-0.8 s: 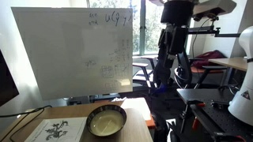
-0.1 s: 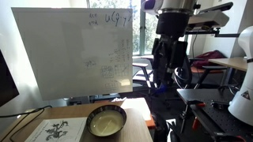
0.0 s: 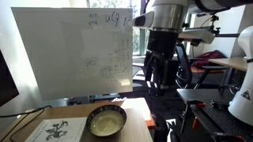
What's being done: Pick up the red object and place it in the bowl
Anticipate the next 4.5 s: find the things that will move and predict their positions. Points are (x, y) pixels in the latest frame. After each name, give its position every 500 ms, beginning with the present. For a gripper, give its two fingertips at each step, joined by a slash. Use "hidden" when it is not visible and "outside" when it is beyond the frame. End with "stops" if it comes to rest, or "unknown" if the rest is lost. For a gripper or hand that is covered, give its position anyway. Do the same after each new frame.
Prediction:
long red stick-shaped packet: hidden hidden hidden hidden hidden hidden hidden (95, 134) (96, 124) (97, 124)
gripper: (148, 80)/(160, 93) (119, 117)/(128, 136) outside outside outside outside outside (73, 140)/(73, 140) (84, 126)/(85, 127) (87, 120)/(89, 124)

